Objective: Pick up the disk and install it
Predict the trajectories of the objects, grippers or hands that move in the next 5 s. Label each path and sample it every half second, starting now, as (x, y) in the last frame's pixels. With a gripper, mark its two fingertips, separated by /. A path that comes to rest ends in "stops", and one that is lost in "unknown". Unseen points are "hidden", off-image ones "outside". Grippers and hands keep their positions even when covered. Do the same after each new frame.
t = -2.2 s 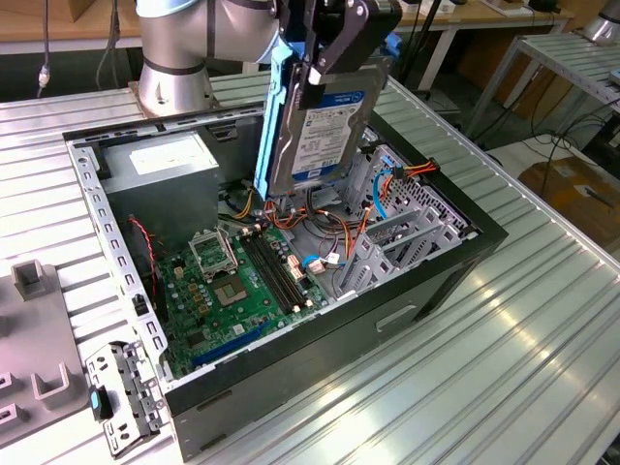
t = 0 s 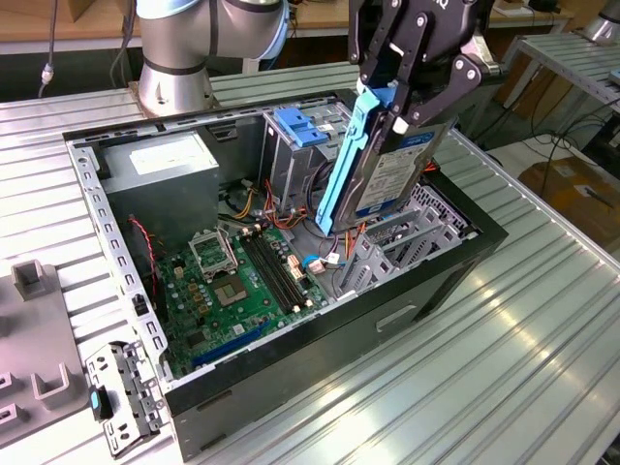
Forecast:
hard disk in blue caddy: (385, 161) (393, 159) (396, 159) (398, 159) (406, 163) (414, 164) (422, 165) (429, 166) stops
gripper: (368, 127)/(387, 147) (380, 125)/(399, 144) (381, 124)/(401, 144) (382, 125)/(401, 145) (391, 130)/(411, 150) (406, 129)/(425, 148) (414, 133)/(434, 151) (424, 134)/(444, 151) stops

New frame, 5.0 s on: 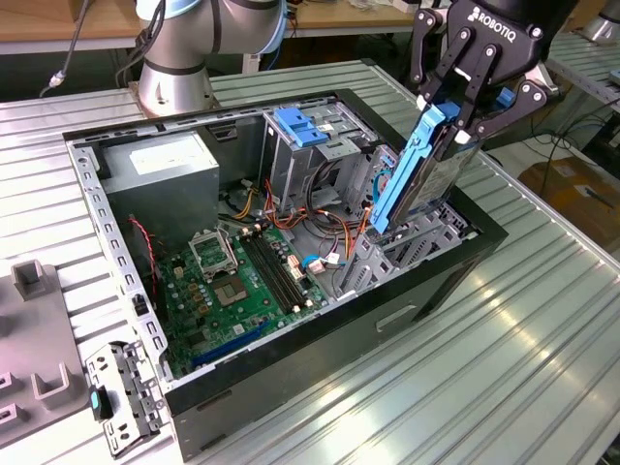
hard disk in blue caddy: (429, 167) (429, 170) (428, 173) (427, 176) (426, 179) (424, 181) (422, 182) stops
gripper: (423, 137)/(443, 154) (426, 141)/(445, 158) (425, 145)/(444, 162) (423, 147)/(441, 164) (421, 150)/(439, 167) (419, 152)/(437, 169) (416, 152)/(434, 169) (415, 153)/(433, 170) (416, 156)/(434, 172) stops

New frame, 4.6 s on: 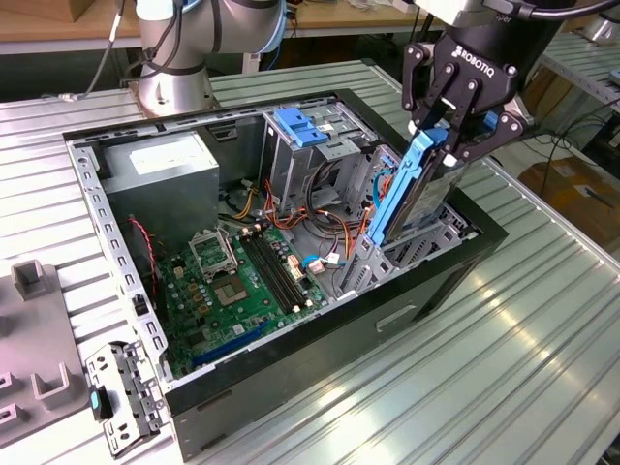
hard disk in blue caddy: (421, 184) (421, 186) (420, 187) (420, 187) (386, 255) stops
gripper: (416, 158)/(435, 175) (415, 160)/(434, 177) (415, 161)/(433, 178) (415, 161)/(434, 178) (409, 160)/(436, 185) (405, 170)/(430, 194) (407, 183)/(419, 195) (411, 196)/(411, 196) (407, 203)/(407, 203) (403, 209)/(403, 210) (402, 212)/(402, 212)

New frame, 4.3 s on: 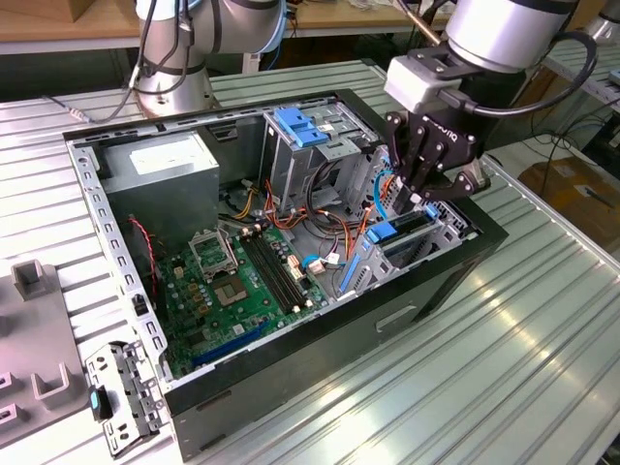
gripper: (404, 207)/(405, 207) (402, 212)/(402, 212) (401, 212)/(402, 213) (401, 212)/(402, 213) (401, 212)/(402, 213) (403, 210)/(403, 210) (407, 207)/(407, 207) (413, 203)/(413, 203) (417, 200)/(418, 201) (418, 197)/(419, 197) (419, 196)/(419, 196)

